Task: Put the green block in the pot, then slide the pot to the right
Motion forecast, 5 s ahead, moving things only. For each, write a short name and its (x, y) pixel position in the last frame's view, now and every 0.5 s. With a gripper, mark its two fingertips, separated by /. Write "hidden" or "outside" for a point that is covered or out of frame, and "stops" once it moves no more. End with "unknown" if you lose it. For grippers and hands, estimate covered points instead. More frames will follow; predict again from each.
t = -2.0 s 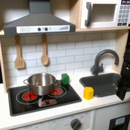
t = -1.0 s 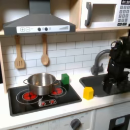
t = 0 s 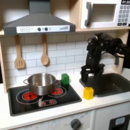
gripper: (84, 82)/(94, 80) (78, 78)/(88, 77) (69, 76)/(78, 74) (63, 74)/(72, 73) (61, 75)/(70, 74) (62, 75)/(71, 74) (61, 76)/(70, 76) (60, 78)/(69, 78) (60, 79)/(69, 78) (60, 81)/(69, 80) (60, 83)/(69, 82)

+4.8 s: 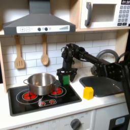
green block: (66, 79) (66, 79) (66, 79) (68, 78) (69, 77) (70, 75) (67, 72) (59, 70) (53, 70) (47, 72) (44, 76)
gripper: (60, 81)/(69, 80) (60, 83)/(69, 82) (60, 82)/(69, 81) (63, 83)/(67, 82) (65, 82)/(69, 82) (65, 78)/(69, 77) (63, 76)/(68, 75) (53, 72)/(58, 71) (45, 73)/(50, 73) (42, 74)/(47, 73) (40, 75)/(45, 74)

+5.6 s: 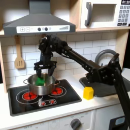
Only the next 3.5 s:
green block: (40, 82) (38, 83) (37, 84) (37, 84) (41, 84) (47, 84) (52, 83) (56, 83)
steel pot: (42, 84) (42, 84) (42, 84) (42, 84) (45, 84) (51, 84) (56, 84) (61, 84)
gripper: (38, 76)/(48, 74) (36, 76)/(46, 75) (36, 80)/(46, 78) (38, 84)/(47, 82) (43, 86)/(53, 84) (50, 85)/(59, 83) (55, 85)/(64, 83) (59, 85)/(69, 83)

